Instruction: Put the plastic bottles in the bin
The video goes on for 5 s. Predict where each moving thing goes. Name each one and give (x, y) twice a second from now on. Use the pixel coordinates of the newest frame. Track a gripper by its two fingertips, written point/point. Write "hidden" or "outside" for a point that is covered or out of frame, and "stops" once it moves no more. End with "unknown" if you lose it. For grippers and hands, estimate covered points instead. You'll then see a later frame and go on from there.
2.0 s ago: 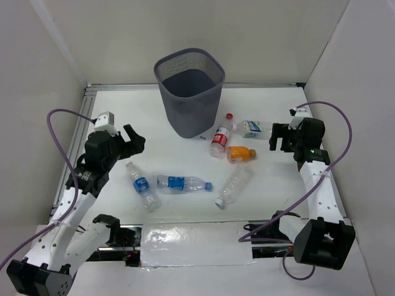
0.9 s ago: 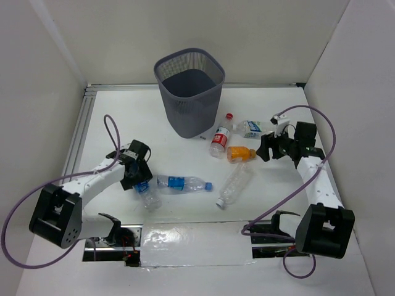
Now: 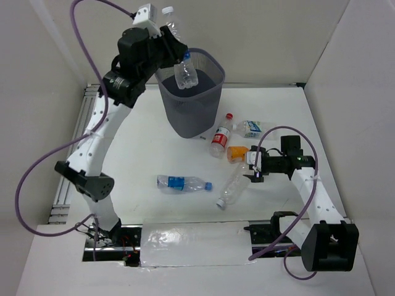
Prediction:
blue-label bottle with white cap: (181, 51) (191, 88) (191, 94) (191, 94) (191, 94) (191, 94) (191, 94) (191, 94) hidden (191, 94) (191, 94)
clear unlabelled bottle: (235, 184) (235, 184) (230, 191) (216, 114) (197, 89) (182, 96) (181, 98) (181, 98) hidden (180, 98) (180, 98)
blue-label bottle with blue cap: (183, 184) (183, 184) (183, 184) (183, 184) (183, 184) (186, 182) (203, 140) (200, 69) hidden (188, 106) (188, 106)
small orange bottle: (241, 154) (241, 154) (241, 154) (241, 154) (241, 154) (241, 154) (241, 154) (241, 154) (241, 154) (238, 155) (249, 138)
robot's left gripper: (176, 49)/(186, 47) (171, 64)/(192, 61) (165, 142)/(182, 153) (176, 161)/(187, 178) (183, 168)/(190, 188) (186, 178)/(189, 187) (209, 143)/(210, 144) (200, 54)/(208, 58) (194, 56)/(215, 66) (185, 156)/(201, 170) (191, 153)/(207, 166)
robot's right gripper: (243, 175)/(243, 155) (243, 186)/(236, 167) (237, 189)/(233, 182) (223, 112)/(226, 98) (189, 68)/(200, 52) (236, 53)/(252, 41) (264, 116)/(266, 114) (251, 151)/(261, 134) (244, 167)/(249, 148) (239, 165)/(241, 147) (248, 148)/(251, 134)

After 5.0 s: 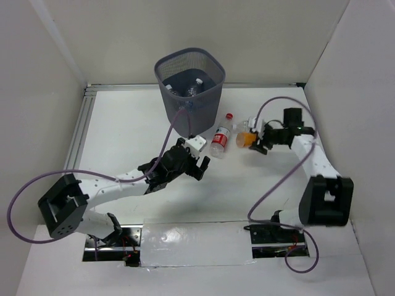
small orange bottle: (250, 140) (215, 67) (197, 83) (187, 91) (185, 91) hidden hidden (181, 89) stops
red-label bottle with red cap: (221, 136) (221, 136) (221, 136) (223, 137) (221, 113) (208, 40) (196, 83) (194, 88) stops
clear bottle with green and blue label: (255, 129) (255, 129) (255, 129) (261, 130) (267, 131) (267, 131) (267, 131) (262, 119) (262, 117) (262, 117) (258, 104)
robot's left gripper: (191, 153)/(208, 166) (200, 154)/(215, 167) (210, 135)/(226, 146) (212, 140)/(224, 149) (224, 132)/(231, 138) (202, 53)/(214, 55) (175, 60)/(197, 66) (173, 138)/(192, 149) (163, 162)/(183, 171) (164, 166)/(183, 174) (165, 166)/(184, 174)
robot's right gripper: (249, 147)/(251, 134) (209, 74)/(216, 56) (208, 67)/(222, 52) (276, 96)/(297, 90) (281, 105)/(286, 104) (273, 116)/(289, 110) (272, 131)/(281, 114) (261, 132)/(261, 115) (263, 134)/(261, 123) (270, 125)/(269, 106) (265, 122)/(262, 104)

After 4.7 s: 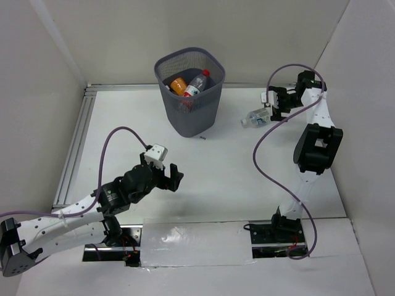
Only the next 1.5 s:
clear bottle with green and blue label: (262, 117) (255, 97) (249, 77) (238, 50)
robot's right gripper: (270, 119)/(268, 100) (262, 125)/(257, 108) (256, 127)/(254, 120) (233, 57)/(240, 42)

